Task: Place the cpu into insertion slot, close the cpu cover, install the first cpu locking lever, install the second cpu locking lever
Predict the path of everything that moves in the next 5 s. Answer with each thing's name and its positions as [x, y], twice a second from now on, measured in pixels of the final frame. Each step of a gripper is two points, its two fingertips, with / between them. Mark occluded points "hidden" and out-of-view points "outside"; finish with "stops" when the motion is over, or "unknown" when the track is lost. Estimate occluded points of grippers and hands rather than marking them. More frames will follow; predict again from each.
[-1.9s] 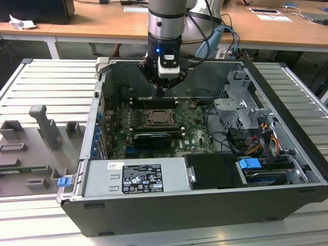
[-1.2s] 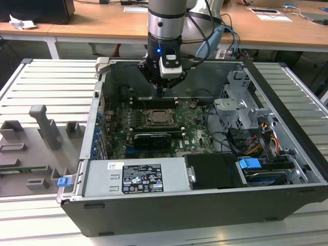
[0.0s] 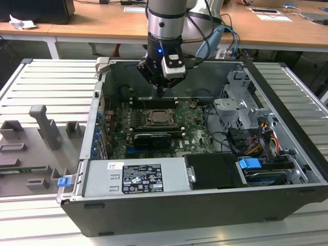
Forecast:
gripper: [161, 98]/[160, 98] [160, 98]/[160, 98] [160, 98]/[160, 98] [160, 98]/[160, 98] [160, 98]/[160, 98] [160, 98]/[160, 98] [160, 98]/[159, 98] [159, 98]/[159, 98] [157, 98]/[157, 98] [155, 98]/[154, 98] [152, 99]/[152, 99]

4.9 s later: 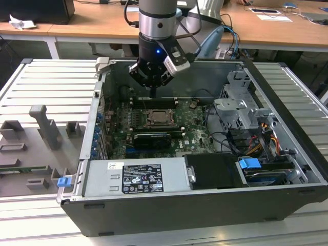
gripper: [153, 98]/[153, 99] [151, 99]/[151, 99] [149, 99]/[149, 99] [147, 99]/[147, 99] [142, 100]/[142, 100] [142, 102]/[142, 102] [138, 103]/[138, 103] [136, 103]/[136, 103] [135, 101]/[135, 101] [137, 100]/[136, 100] [140, 99]/[140, 99]

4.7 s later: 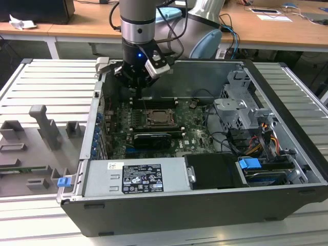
metal cpu locking lever: [145, 105] [145, 104] [146, 104] [147, 104] [149, 104] [152, 105] [154, 105] stops
gripper: [138, 100]/[138, 100] [141, 100]/[141, 100] [143, 100]/[142, 100] [144, 100]/[144, 100] [145, 101]/[145, 101] [147, 102]/[147, 102] stops

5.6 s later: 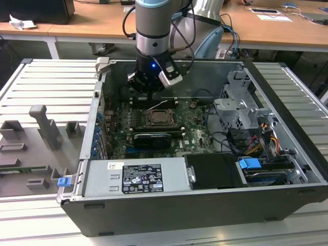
gripper: [150, 102]/[149, 102] [151, 103]/[151, 103] [154, 103]/[154, 103] [155, 105]/[155, 105] [159, 105]/[159, 105] [161, 105]/[161, 105] [163, 106]/[163, 106] stops

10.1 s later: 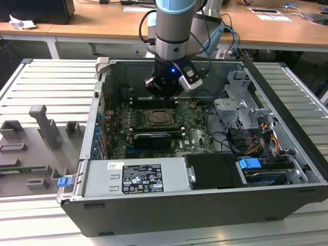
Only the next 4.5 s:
gripper: [166, 106]/[166, 106] [166, 106]/[166, 106] [167, 107]/[166, 108] [167, 104]/[167, 104] [167, 104]/[167, 104] [167, 106]/[167, 106] [168, 109]/[168, 109] [168, 112]/[168, 112] stops

